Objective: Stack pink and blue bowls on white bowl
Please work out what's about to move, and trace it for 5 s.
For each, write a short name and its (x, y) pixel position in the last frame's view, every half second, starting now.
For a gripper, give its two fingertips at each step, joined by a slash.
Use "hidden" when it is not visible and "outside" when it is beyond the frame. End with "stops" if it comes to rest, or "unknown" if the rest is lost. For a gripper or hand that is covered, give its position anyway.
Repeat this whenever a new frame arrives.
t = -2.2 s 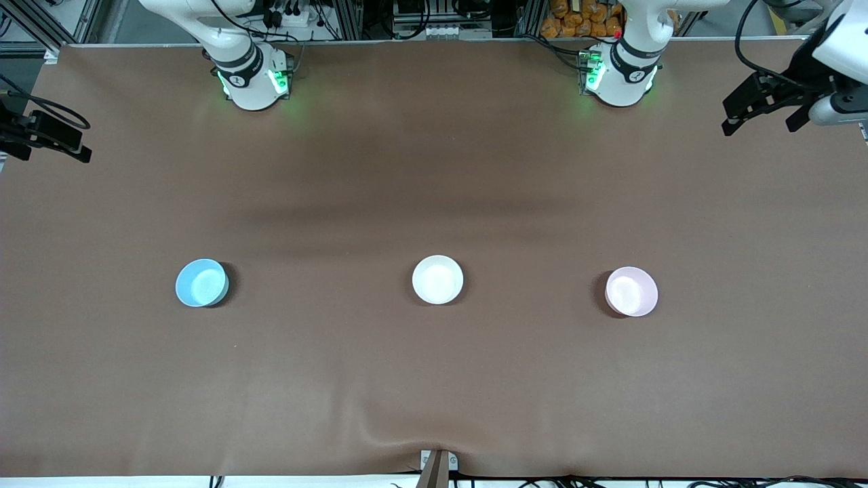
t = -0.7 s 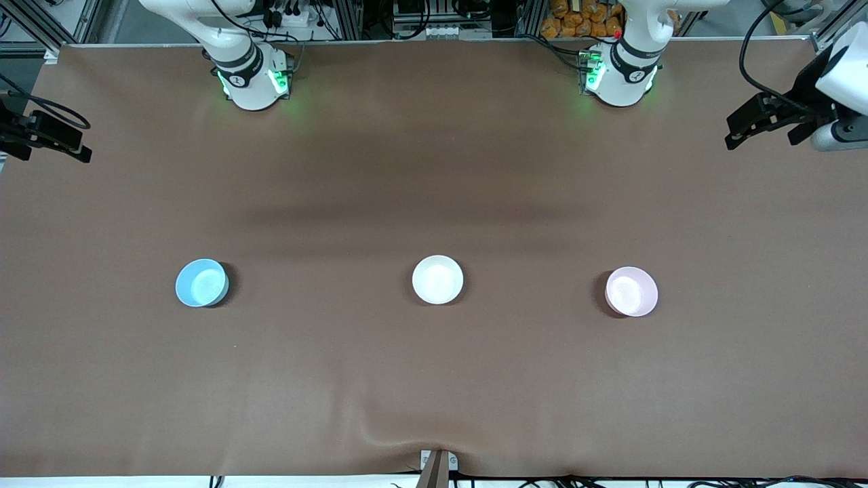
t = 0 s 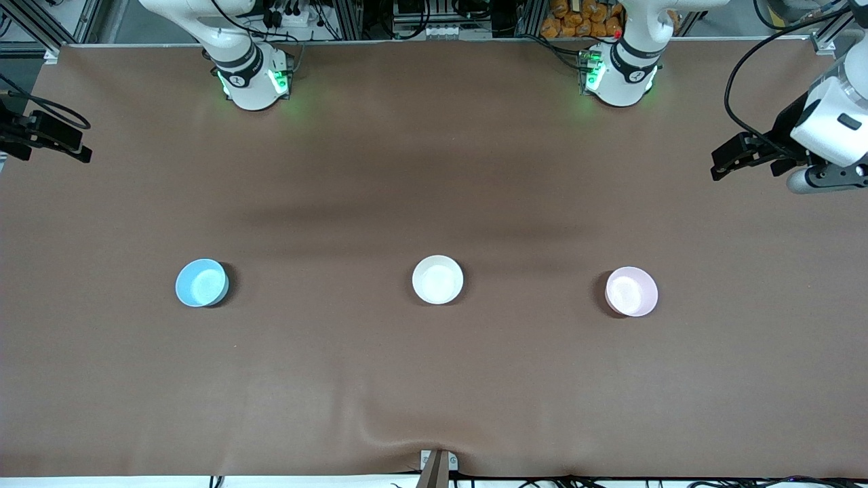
pink bowl: (631, 291) (631, 291) (631, 291) (631, 291) (631, 291) (631, 291) (626, 293) (600, 293) (541, 287) (497, 278) (473, 277)
robot's left gripper: (715, 175)/(770, 171) (710, 198)/(762, 192) (673, 257)/(716, 251) (654, 281)/(688, 272) (637, 288)/(667, 277) (640, 288)/(659, 282) (647, 286)/(647, 286) (622, 293)/(623, 293) (567, 283)/(568, 283) (495, 261)/(496, 261) (449, 254)/(450, 253)

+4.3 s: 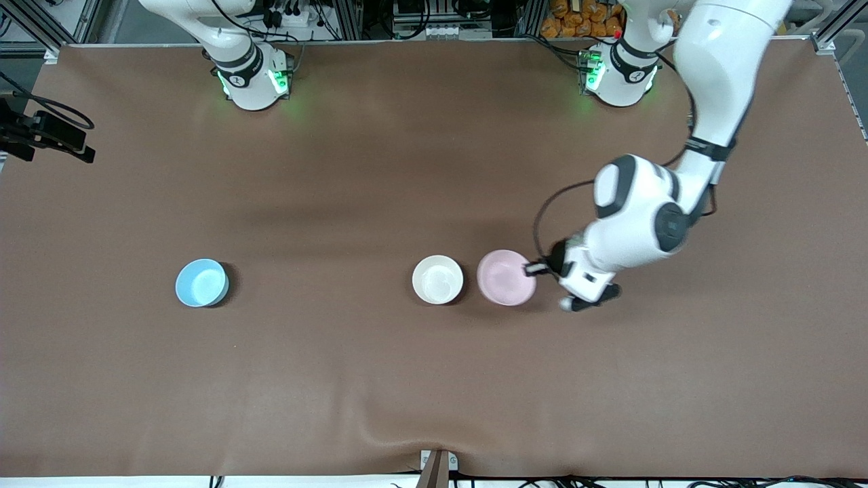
pink bowl: (506, 278) (482, 277) (457, 277) (439, 277) stops
blue bowl: (202, 283) (202, 283) (202, 283) (202, 283) (202, 283) (202, 283) (202, 283) (202, 283) (202, 283) (207, 282) (239, 295)
robot's left gripper: (526, 271)/(527, 271) (454, 250)/(455, 249) (457, 263)/(458, 262) (456, 263)/(457, 263) (448, 265)/(462, 260) (464, 273)/(501, 261) (547, 238)/(590, 225) (629, 175)/(679, 164) (713, 151)/(767, 146) (718, 170)/(775, 164) (718, 172)/(775, 166)
robot's right gripper: (35, 151)/(91, 153) (35, 151)/(91, 153) (35, 152)/(91, 154) (71, 182)/(122, 184) (152, 250)/(195, 248) (190, 267)/(231, 263) (171, 282)/(207, 273) (162, 292)/(195, 280) (172, 286)/(194, 277) (185, 285)/(186, 285) (220, 303)/(221, 302)

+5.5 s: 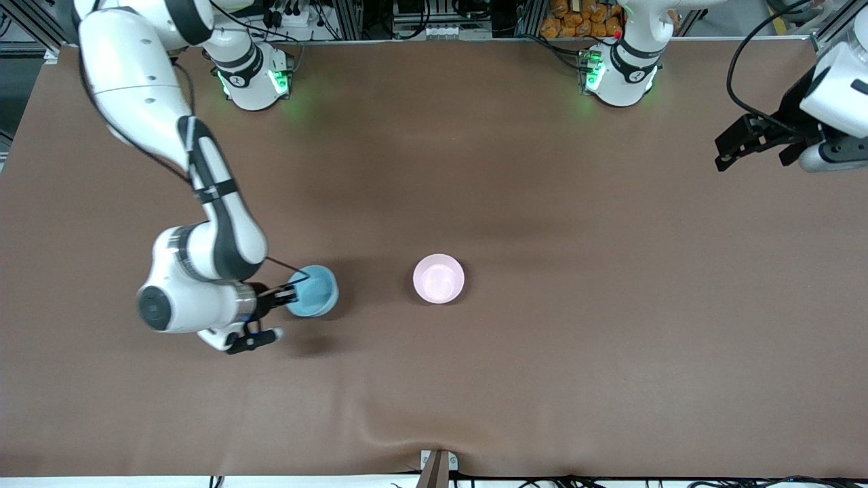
blue bowl: (311, 291) (355, 278) (390, 272) (410, 271) (423, 272) (436, 272) stops
robot's right gripper: (292, 294)/(293, 294) (333, 281)/(335, 281) (372, 263)/(373, 263) (396, 266)/(397, 266) (411, 259)/(412, 259) (419, 260)/(420, 261) (418, 261)/(419, 262) (409, 258)/(426, 266) (395, 261)/(426, 276) (333, 266)/(368, 275) (188, 273)/(226, 271)

